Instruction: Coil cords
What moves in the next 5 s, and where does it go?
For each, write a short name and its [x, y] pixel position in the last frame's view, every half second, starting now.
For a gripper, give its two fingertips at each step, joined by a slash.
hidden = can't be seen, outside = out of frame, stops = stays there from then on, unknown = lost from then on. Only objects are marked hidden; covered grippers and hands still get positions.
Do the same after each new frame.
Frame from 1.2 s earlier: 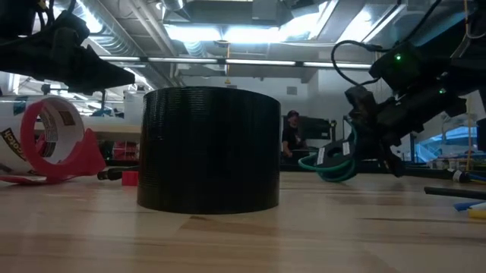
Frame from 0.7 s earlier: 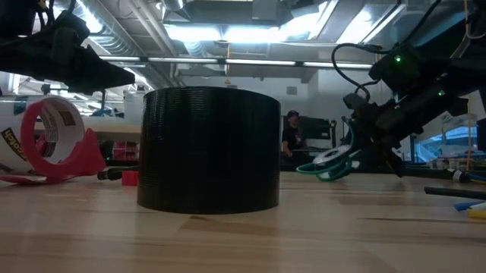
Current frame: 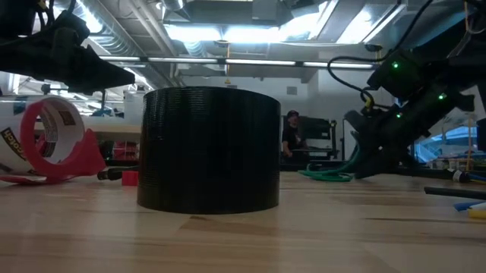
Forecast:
green cord: [340, 168] [345, 168] [349, 167] [354, 162] [359, 160] [366, 162] [370, 165] stops
robot's right gripper: [351, 176]/[360, 180] [363, 174]/[373, 178] [381, 170]/[390, 175] [377, 144]/[384, 152] [387, 132]/[395, 141] [387, 104]/[389, 117] [386, 90]/[386, 102] stops

